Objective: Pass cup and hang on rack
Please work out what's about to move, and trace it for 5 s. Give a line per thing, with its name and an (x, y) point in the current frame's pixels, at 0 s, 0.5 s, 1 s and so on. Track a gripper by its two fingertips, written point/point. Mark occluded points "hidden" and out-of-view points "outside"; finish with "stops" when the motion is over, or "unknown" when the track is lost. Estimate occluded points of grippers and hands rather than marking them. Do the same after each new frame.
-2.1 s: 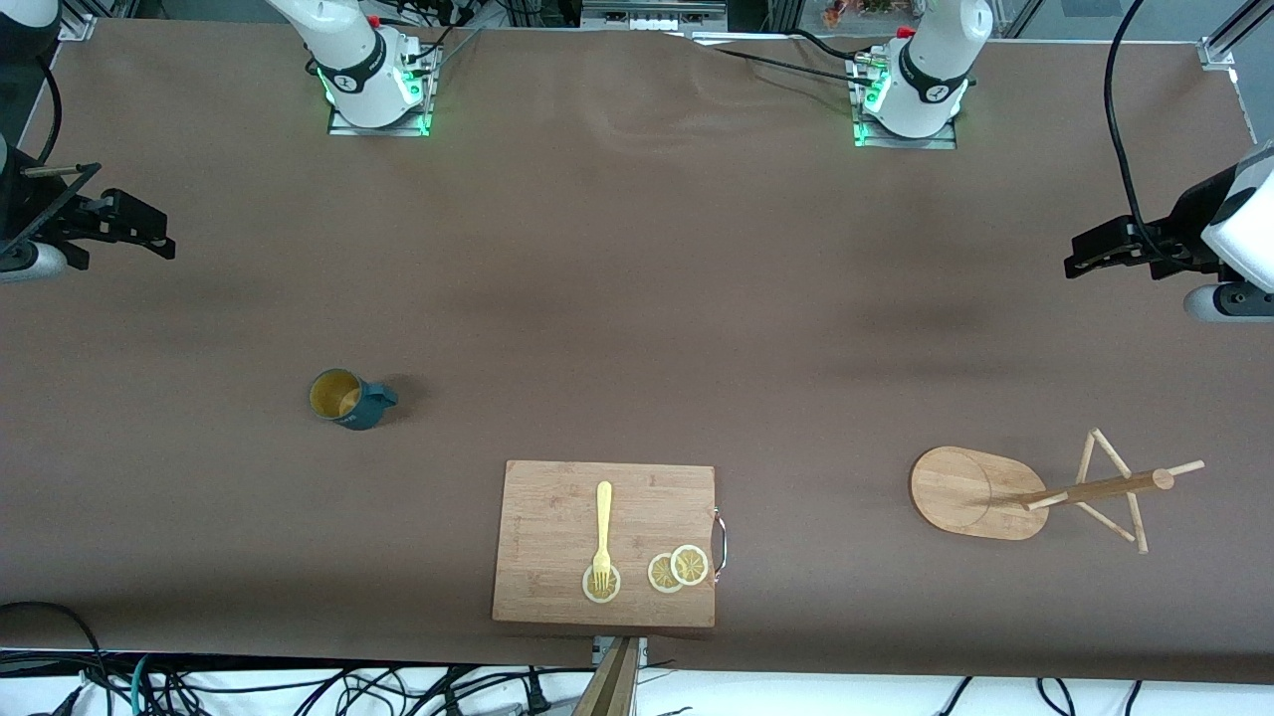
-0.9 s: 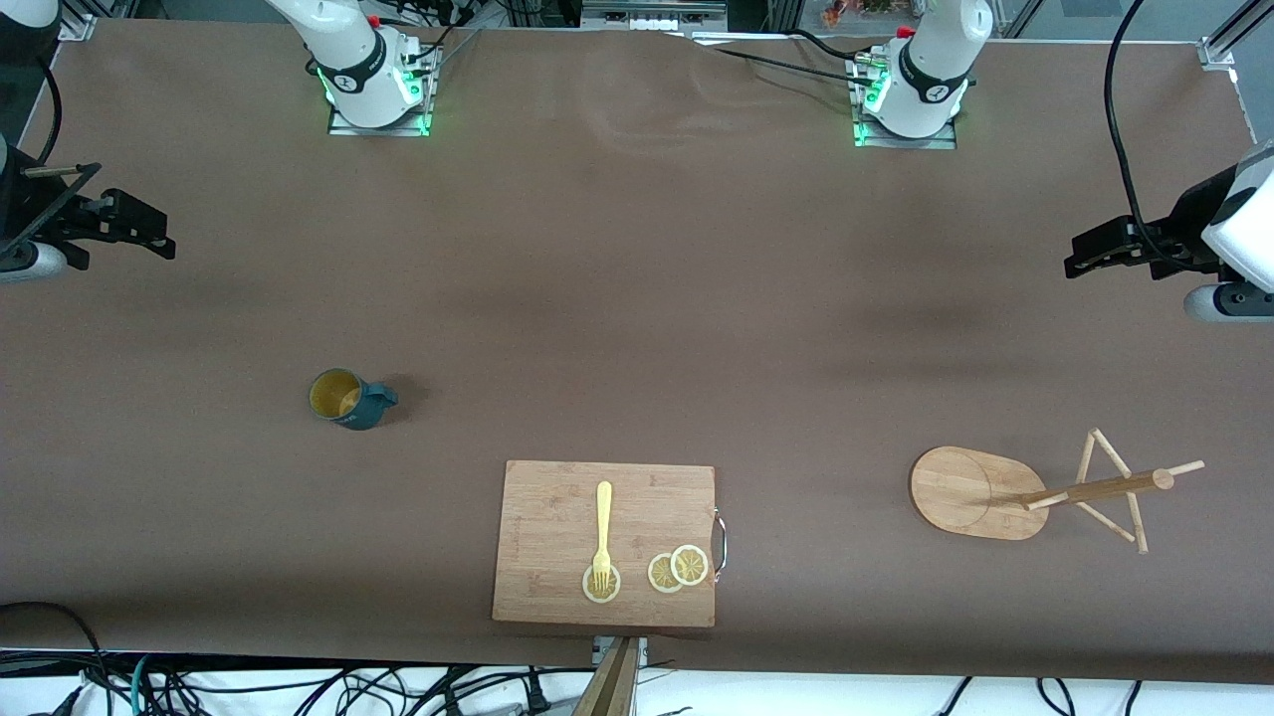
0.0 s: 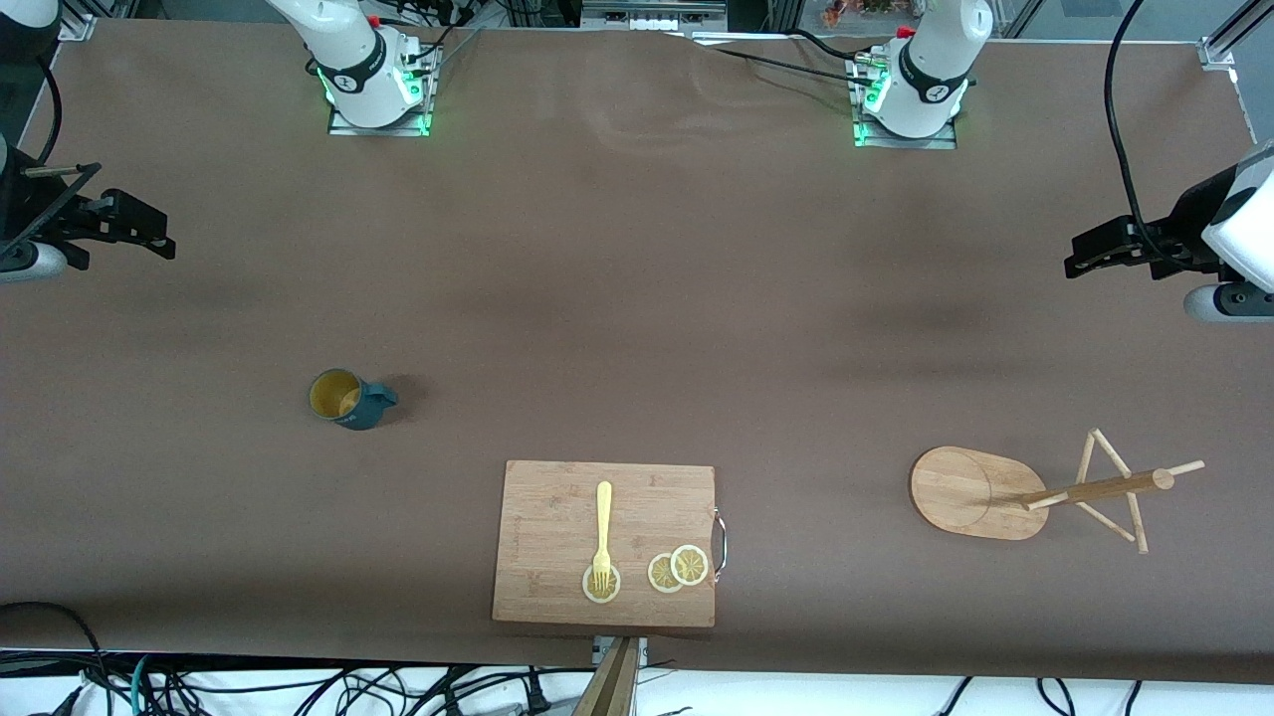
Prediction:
teal cup with yellow interior: (350, 400) (350, 400) (350, 400) (350, 400) (350, 400) (350, 400) (350, 400) (350, 403) (370, 401) (448, 373) (527, 344)
robot's right gripper: (89, 262)/(168, 252) (89, 262)/(168, 252) (102, 264)/(181, 253) (209, 281)/(277, 270) (249, 325)/(311, 315) (265, 364)/(325, 356) (278, 397)/(333, 391) (312, 406)/(326, 405) (309, 418)/(312, 417) (328, 387)/(331, 387) (461, 345)/(464, 346)

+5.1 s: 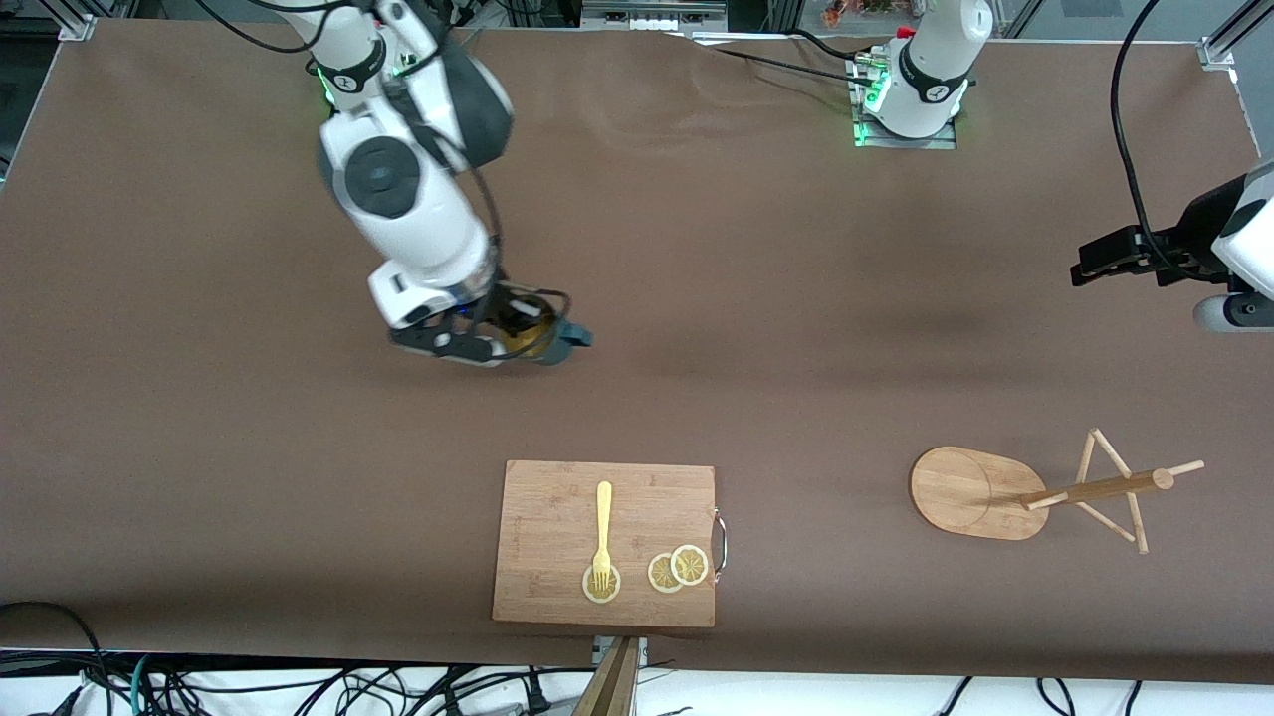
teal cup with yellow interior: (549, 336) (654, 325) (697, 328) stops
robot's left gripper: (1076, 276)/(1153, 276) (1076, 278)/(1154, 278) (1077, 279)/(1154, 279) (1075, 281)/(1152, 280) (1071, 271)/(1148, 274) (1028, 244)/(1086, 288) (944, 242)/(960, 305) (894, 265)/(899, 325) (845, 275)/(852, 332) (794, 290)/(802, 343) (772, 306)/(780, 356)
robot's right gripper: (508, 332)/(511, 333) (632, 315)/(635, 315) (668, 322)/(671, 323) (665, 320)/(685, 327) (619, 304)/(674, 324) (398, 300)/(469, 314) (153, 327)/(235, 327) (84, 288)/(161, 278) (70, 266)/(153, 257) stops

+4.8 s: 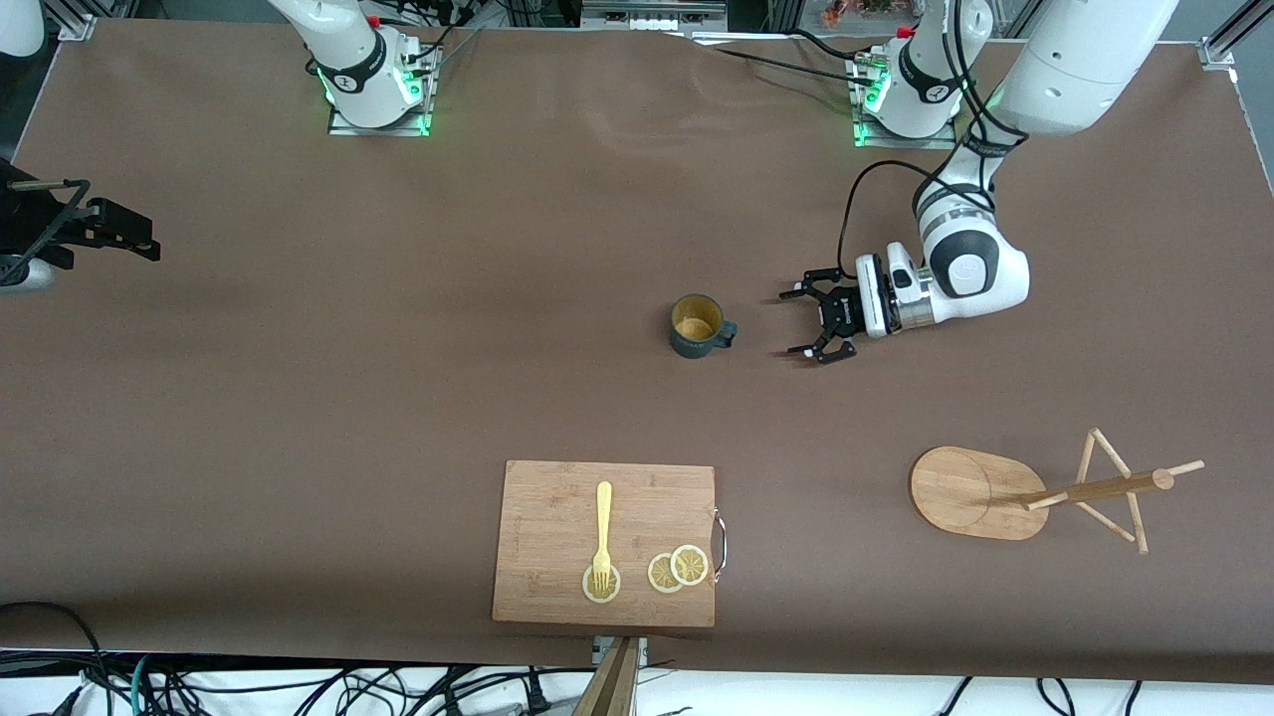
teal cup with yellow interior: (699, 326) (699, 326) (699, 326) (699, 326) (710, 329) (725, 333) (740, 337) (848, 310) (955, 287) (1017, 325) (1047, 366)
robot's left gripper: (780, 301)/(788, 351) (753, 317)/(758, 367) (734, 315)/(736, 364) (721, 309)/(725, 356) (720, 310)/(722, 350) (719, 328)/(719, 339) (747, 335)/(748, 347) (875, 289)/(877, 303) (983, 252)/(983, 264) (1025, 284)/(1019, 291) (1053, 319)/(1041, 323)
robot's right gripper: (74, 261)/(154, 253) (77, 254)/(157, 248) (49, 236)/(131, 234) (25, 219)/(106, 220) (36, 208)/(115, 210) (45, 210)/(122, 210) stops

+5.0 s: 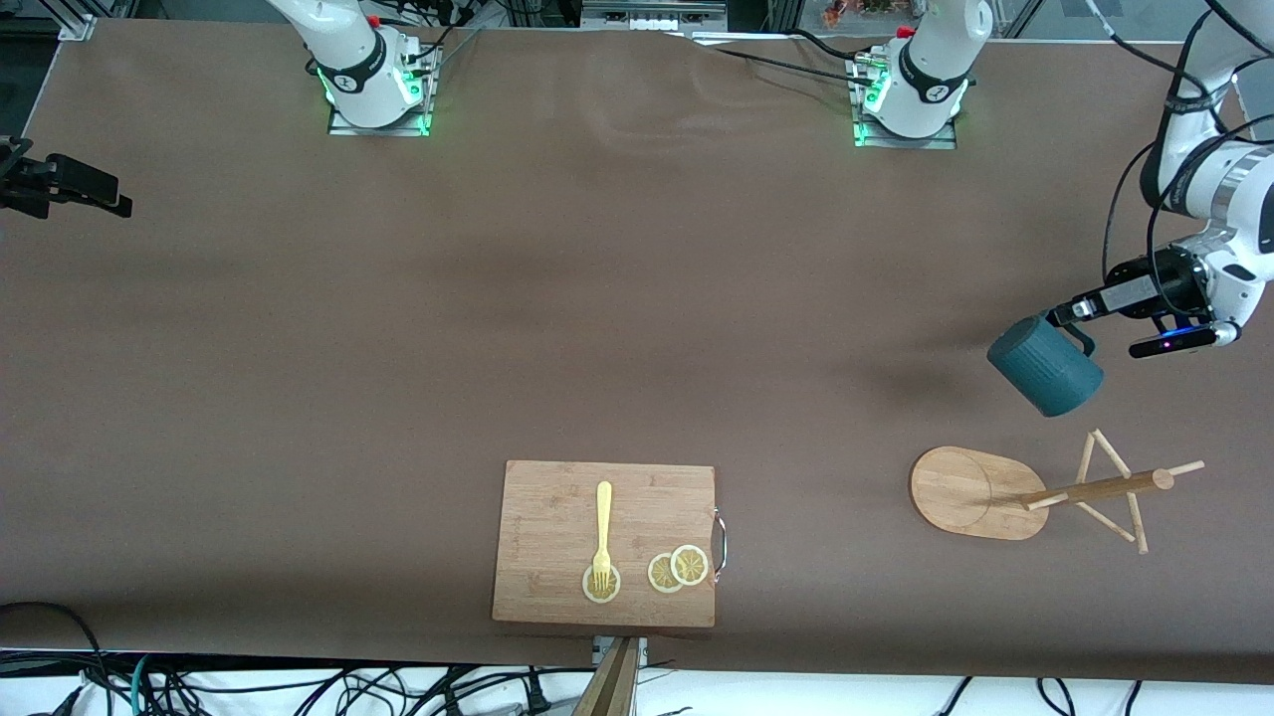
teal cup with yellow interior: (1047, 366) (1069, 390) (1087, 413) (1091, 426) (1087, 434) (1084, 442) stops
robot's left gripper: (1053, 319)/(1041, 322) (1075, 345)/(1061, 348) (1091, 367)/(1077, 370) (1094, 382)/(1079, 385) (1088, 390)/(1073, 392) (1088, 393)/(1064, 397) (1083, 363)/(1030, 379) (1064, 290)/(1029, 306) (1104, 264)/(1101, 281) (1080, 284)/(1123, 292) (1105, 317)/(1174, 331)

